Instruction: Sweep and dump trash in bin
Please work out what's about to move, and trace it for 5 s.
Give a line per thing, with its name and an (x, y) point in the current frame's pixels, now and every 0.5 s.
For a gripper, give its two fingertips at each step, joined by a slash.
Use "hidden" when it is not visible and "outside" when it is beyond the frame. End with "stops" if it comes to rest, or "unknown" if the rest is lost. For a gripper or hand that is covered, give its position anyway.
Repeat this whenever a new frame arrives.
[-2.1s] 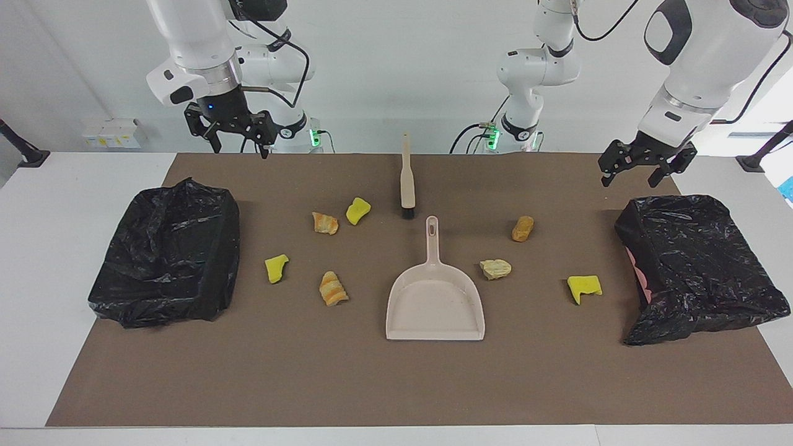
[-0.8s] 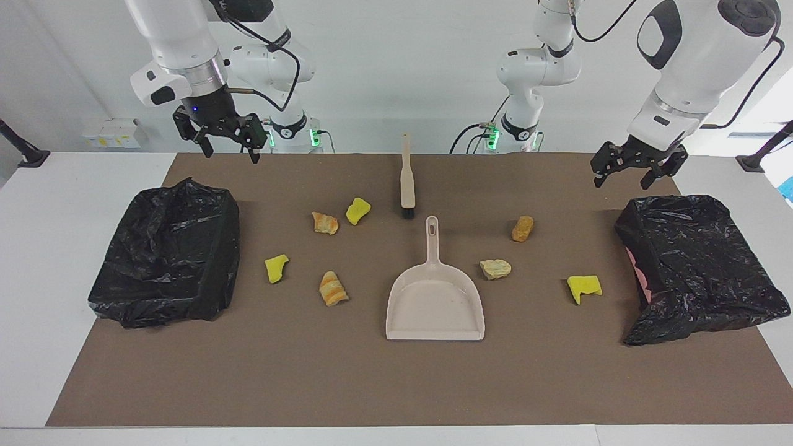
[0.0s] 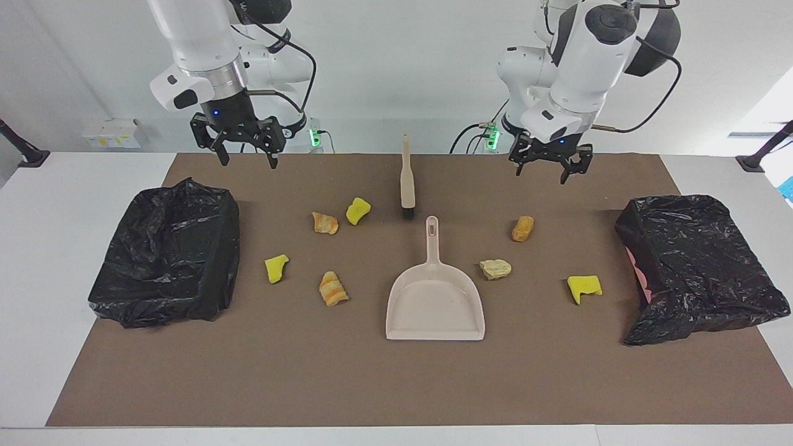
beige dustpan: (435, 297) (435, 297) (435, 297) (435, 297) (435, 297) (435, 297) (435, 297) (439, 296) (441, 295) (419, 300) (429, 294)
beige hand brush: (406, 181) (406, 181) (406, 181) (406, 181) (406, 181) (406, 181) (406, 181) (406, 181) (410, 181) (420, 185) (444, 203)
robot's left gripper: (520, 174)/(561, 181) (473, 160)/(509, 170) (428, 150)/(459, 159) (399, 150)/(428, 156) (387, 155)/(413, 159) (392, 159)/(410, 161) (408, 167)/(416, 167) (413, 167)/(421, 167) (415, 167)/(423, 167) (419, 165)/(427, 165) (441, 179)/(450, 180)
robot's right gripper: (228, 163)/(273, 166) (265, 193)/(310, 196) (336, 224)/(378, 228) (381, 234)/(421, 235) (411, 251)/(448, 250) (413, 249)/(448, 246) (413, 245)/(442, 241) (420, 244)/(432, 243) (418, 243)/(430, 241) (388, 244)/(400, 241) (379, 250)/(388, 243)

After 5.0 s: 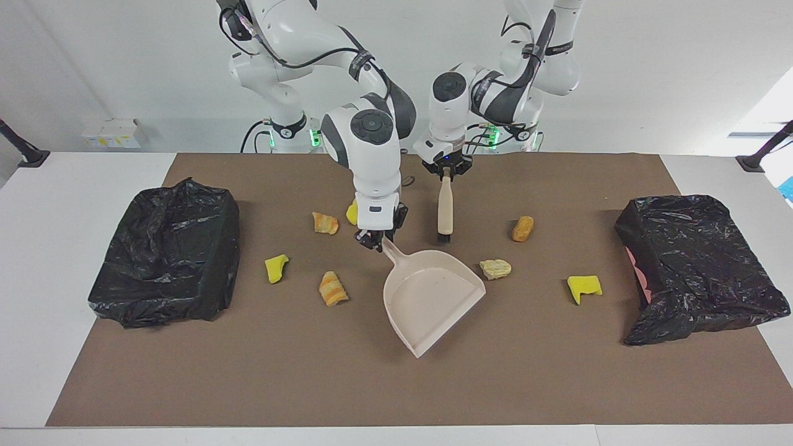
beige dustpan: (429, 294) (424, 281) (421, 280) (424, 277) (425, 277) (424, 277) (424, 278) (425, 276) (425, 276) (425, 273) (428, 265)
beige hand brush: (445, 203) (482, 222) (536, 241) (594, 255) (598, 260) (549, 262) (492, 250) (454, 237) (482, 226) (520, 210) (521, 203)
notched yellow sponge piece: (584, 287) (584, 287) (584, 287) (584, 287) (567, 288) (529, 290) (477, 279) (424, 275) (423, 278) (423, 275) (424, 269)
pale bread piece: (496, 269) (496, 269) (496, 269) (496, 269) (496, 269) (496, 269) (465, 260) (427, 257) (421, 258) (420, 255) (419, 249)
robot's left gripper: (442, 180)/(450, 180) (473, 193)/(482, 193) (521, 215)/(530, 213) (584, 230)/(594, 229) (590, 239)/(600, 239) (533, 241)/(542, 240) (476, 227)/(485, 226) (433, 213)/(442, 214) (467, 205)/(476, 203) (498, 191)/(505, 185) (497, 187)/(504, 182)
robot's right gripper: (379, 250)/(388, 243) (364, 261)/(369, 250) (361, 271)/(364, 260) (371, 268)/(372, 258) stops

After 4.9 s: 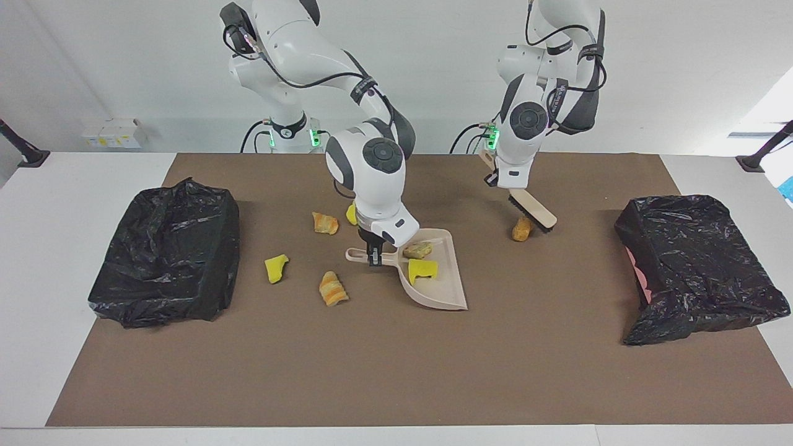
beige dustpan: (426, 266) (431, 261) (430, 261) (427, 264) (425, 263) (427, 263) (423, 268) (372, 268) (270, 249) (182, 224) (154, 219)
beige hand brush: (524, 198) (512, 216) (503, 228) (515, 228) (482, 233) (446, 230) (473, 235) (457, 216) (431, 195) (420, 188) (416, 185)
notched yellow sponge piece: (423, 270) (426, 265) (425, 265) (423, 266) (419, 266) (414, 265) (410, 269) (357, 269) (252, 252) (163, 228) (136, 221)
pale bread piece: (418, 250) (421, 245) (420, 245) (419, 247) (419, 245) (421, 244) (419, 248) (375, 245) (274, 227) (188, 205) (159, 200)
orange-brown nugget: (522, 228) (509, 238) (492, 254) (492, 253) (471, 260) (435, 263) (431, 269) (383, 269) (281, 250) (193, 226) (167, 222)
robot's left gripper: (498, 183)/(505, 177) (486, 200)/(493, 196) (477, 209)/(485, 205) (498, 206)/(506, 203) (464, 211)/(473, 210) (434, 208)/(443, 208) (459, 210)/(468, 209) (446, 191)/(454, 190) (411, 167)/(419, 167) (408, 167)/(416, 167) (407, 177)/(436, 173)
robot's right gripper: (372, 266)/(372, 256) (377, 263)/(376, 252) (375, 264)/(375, 253) (374, 265)/(373, 255) (370, 263)/(371, 252) (373, 261)/(373, 250) (367, 263)/(368, 252) (309, 256)/(313, 245) (184, 235)/(190, 223) (100, 214)/(107, 203) (73, 205)/(79, 194)

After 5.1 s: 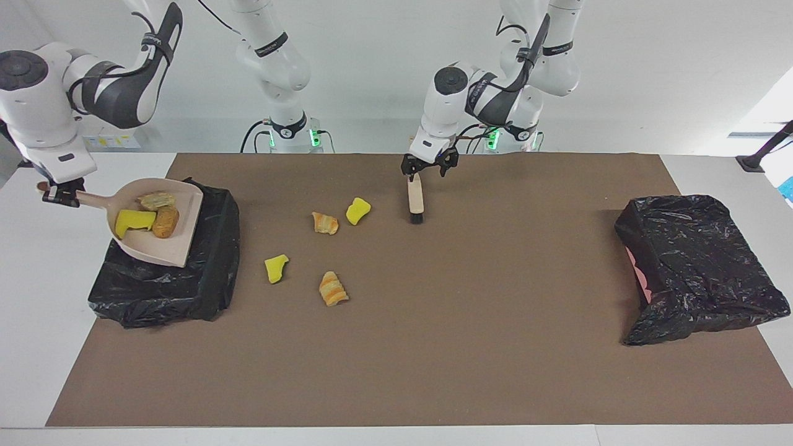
beige dustpan: (151, 219) (143, 214) (135, 207) (128, 192) (176, 210) (247, 234) (316, 270) (383, 298) (425, 304) (433, 314) (433, 318)
notched yellow sponge piece: (134, 221) (139, 217) (164, 219) (169, 232) hidden (169, 234) stops
pale bread piece: (156, 199) (177, 203) (198, 215) (201, 217) hidden (201, 217) stops
orange-brown nugget: (165, 222) (188, 228) (201, 237) (203, 238) hidden (203, 238) stops
robot's left gripper: (411, 181)/(440, 176) (451, 206)/(481, 200) (500, 235)/(534, 231) (555, 226)/(593, 226) (583, 202)/(624, 202) (599, 189)/(642, 189) (597, 181)/(639, 181) (593, 178)/(636, 178) (586, 175)/(627, 175) (588, 174)/(629, 175) (592, 180)/(633, 181)
robot's right gripper: (73, 204)/(78, 193) (70, 187)/(77, 177) (71, 166)/(79, 155) (65, 140)/(73, 130) (109, 157)/(117, 146) (209, 176)/(222, 171) (298, 202)/(312, 201) (379, 231)/(392, 231) (428, 245)/(440, 245) (421, 255)/(433, 255) (421, 259)/(433, 258)

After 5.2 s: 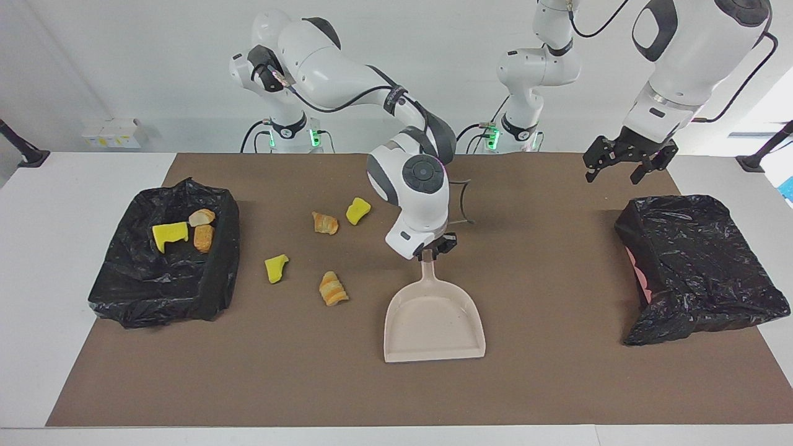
beige dustpan: (434, 318) (434, 318) (434, 318) (434, 318) (434, 318) (434, 318) (434, 318) (434, 318) (432, 318) (441, 313) (453, 302)
beige hand brush: (415, 185) (415, 185) (415, 185) (415, 185) (415, 185) (415, 185) (415, 184) (402, 179) (364, 177) (325, 182) (320, 193)
robot's left gripper: (591, 180)/(633, 181) (592, 179)/(634, 180) (593, 179)/(634, 180) (551, 182)/(594, 187) (483, 202)/(524, 211) (435, 235)/(472, 242) (412, 250)/(447, 255) (406, 257)/(439, 260) (419, 261)/(432, 261) (438, 255)/(450, 255) (464, 242)/(476, 246)
robot's right gripper: (420, 258)/(433, 257) (405, 248)/(440, 246) (384, 180)/(422, 178) (380, 155)/(412, 152) (389, 145)/(418, 143) (399, 157)/(427, 156) (407, 155)/(423, 155) (409, 153)/(417, 154) (368, 140)/(376, 142) (340, 150)/(347, 155) (339, 159)/(347, 163)

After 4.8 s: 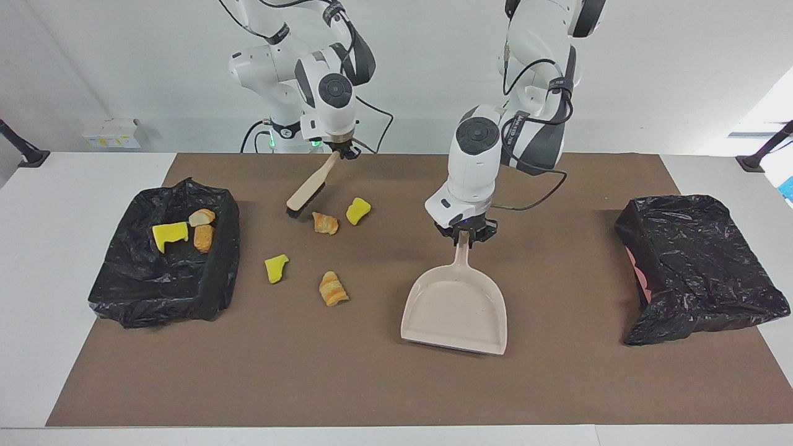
beige dustpan: (456, 306) (449, 297) (451, 277) (444, 256) (427, 241) (422, 239) (423, 242) (425, 248) stops
beige hand brush: (312, 185) (331, 204) (338, 208) (342, 195) (364, 199) (383, 205) (396, 201) (333, 231) (270, 245) stops
croissant piece: (325, 223) (343, 232) (345, 232) (343, 232) (355, 242) (372, 258) (377, 261) stops
yellow sponge chunk: (358, 211) (358, 211) (358, 211) (358, 211) (368, 219) (392, 227) (414, 226) (411, 230) stops
robot's left gripper: (457, 244)/(469, 246) (478, 244)/(489, 250) (504, 247)/(509, 257) (504, 245)/(506, 256) (477, 230)/(477, 240) (472, 234)/(471, 243) (474, 236)/(474, 245) (475, 235)/(477, 244) (474, 233)/(477, 242) (473, 229)/(477, 238) (472, 225)/(476, 233)
robot's right gripper: (336, 153)/(343, 157) (346, 171)/(354, 173) (353, 167)/(362, 170) (371, 156)/(378, 161) (381, 170)/(388, 174) (394, 173)/(402, 174) (385, 162)/(394, 161) (329, 191)/(339, 190) (282, 203)/(291, 206) (264, 202)/(273, 204) (290, 211)/(299, 211)

